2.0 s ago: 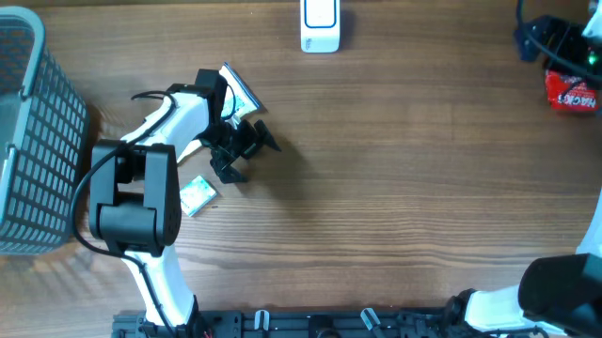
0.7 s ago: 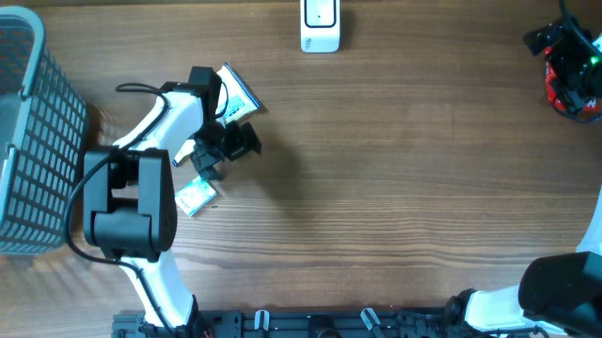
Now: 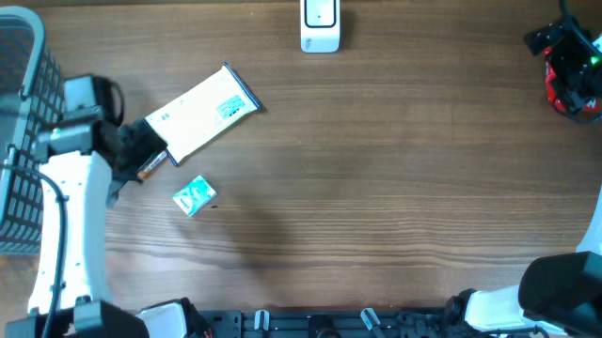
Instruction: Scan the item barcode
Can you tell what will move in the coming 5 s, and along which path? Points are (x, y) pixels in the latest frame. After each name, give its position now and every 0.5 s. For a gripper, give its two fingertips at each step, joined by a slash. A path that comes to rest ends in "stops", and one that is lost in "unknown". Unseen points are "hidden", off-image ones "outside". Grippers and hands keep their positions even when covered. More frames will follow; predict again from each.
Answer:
small teal tissue pack: (195, 195) (195, 195) (198, 194) (213, 190) hidden (245, 172) (245, 172) (257, 176) (272, 183) (277, 186) (278, 186)
robot's left gripper: (120, 186)/(157, 150) (166, 214)/(197, 184) (171, 202)/(196, 179) (205, 203)/(223, 186) (289, 201)/(312, 195) (231, 188)/(249, 176) (222, 168)/(222, 168) (237, 162)/(237, 162) (300, 171)/(300, 171) (245, 160)/(245, 160) (245, 181)/(245, 181)

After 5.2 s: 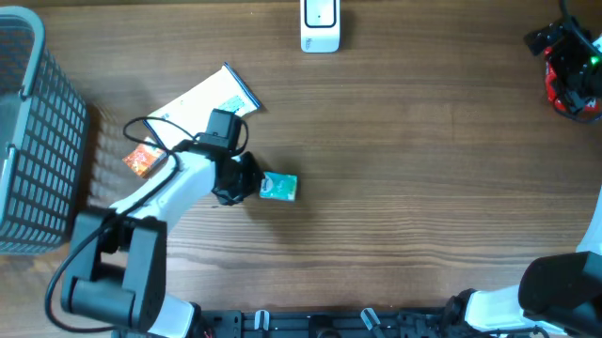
small teal tissue pack: (278, 187) (301, 182) (323, 177) (323, 177) (323, 177) (330, 182) (340, 188) stops
robot's left gripper: (259, 187)/(259, 187) (291, 195)/(291, 195) (332, 184)/(332, 184) (299, 156)/(299, 156) (303, 159)/(303, 159) (326, 180)/(326, 180) (362, 168)/(362, 168) (278, 166)/(280, 164) (251, 178)/(283, 156) stops
robot's right gripper: (527, 37)/(553, 78) (527, 37)/(553, 78) (527, 37)/(553, 78) (527, 37)/(553, 78) (527, 37)/(553, 78) (527, 37)/(553, 78) (527, 37)/(553, 78) (527, 37)/(553, 78) (527, 42)/(548, 88) (386, 146)/(421, 167) (348, 176)/(374, 187)

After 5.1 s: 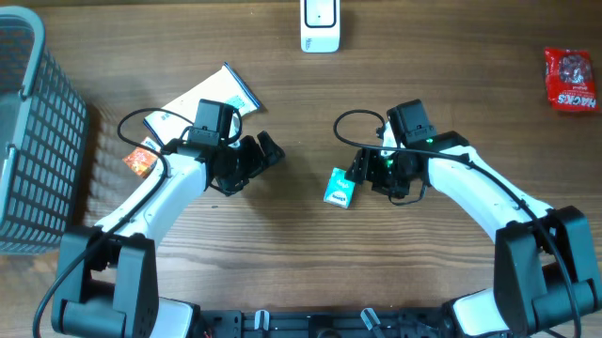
small teal tissue pack: (340, 188) (340, 188) (344, 174) (348, 161) (357, 146) (364, 132) (365, 128) (352, 134) (335, 141) (329, 142) (329, 118)
robot's right gripper: (347, 177)/(372, 187) (346, 190)/(360, 198) (346, 190)/(356, 196) (346, 184)/(346, 185) (371, 144)/(371, 144) (375, 133)/(375, 133) (375, 132)/(375, 132) (371, 134)/(371, 134) (342, 147)/(342, 147) (341, 145)/(341, 145) (340, 126)/(340, 126)

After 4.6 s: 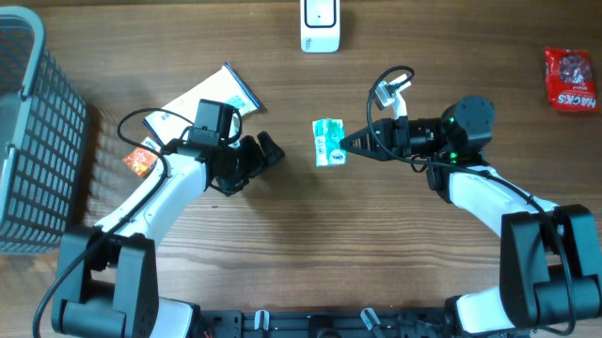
small teal tissue pack: (329, 142) (329, 113) (357, 114) (375, 115) (375, 115) (375, 113) (372, 81) (368, 47) hidden hidden hidden
robot's right gripper: (341, 145)/(341, 145) (341, 119)/(341, 119) (385, 34)/(385, 34) (377, 74)/(416, 71) (362, 103)/(390, 104) (374, 115)/(391, 114) (381, 115)/(382, 115) (371, 48)/(373, 48) outside (334, 4)/(335, 3) outside

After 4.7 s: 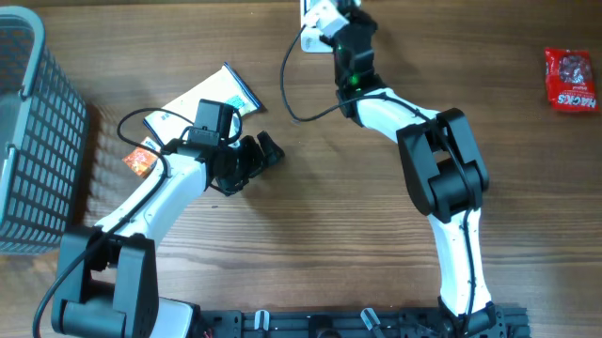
small teal tissue pack: hidden hidden (579, 101) hidden hidden (578, 135) stops
robot's left gripper: (250, 178)/(282, 155) (250, 178)/(282, 155) (250, 178)/(282, 155) (250, 178)/(282, 155) (250, 178)/(282, 155) (244, 177)/(277, 155) (238, 174)/(272, 153) (249, 179)/(283, 160) (146, 164)/(185, 134) (132, 167)/(165, 139) (128, 139)/(163, 113)
robot's right gripper: outside (550, 52)/(552, 52) (568, 78)/outside (589, 58)/outside (496, 42)/(554, 54) (560, 76)/outside (566, 85)/outside stops

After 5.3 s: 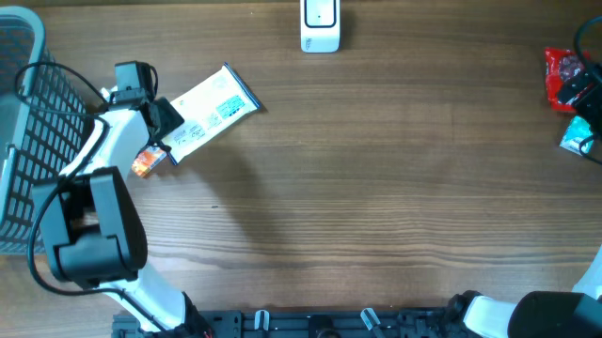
small orange tissue pack: (145, 157) (198, 181) (212, 183) (227, 185) (246, 183) hidden (282, 162) (283, 160) stops
robot's left gripper: (135, 147)/(168, 123) (192, 170)/(218, 149) (252, 172)/(277, 149) (214, 205)/(245, 180) (240, 189)/(265, 171) (295, 177)/(318, 175) (261, 179)/(281, 162) (276, 148)/(301, 132) (260, 137)/(301, 132) (152, 164)/(197, 132) (151, 165)/(196, 134)
robot's right gripper: (566, 85)/outside (566, 85)/outside (566, 85)/outside (566, 85)/outside (566, 84)/outside (566, 84)/outside (566, 84)/outside (566, 84)/outside (566, 84)/outside (576, 69)/outside (532, 62)/(553, 106)

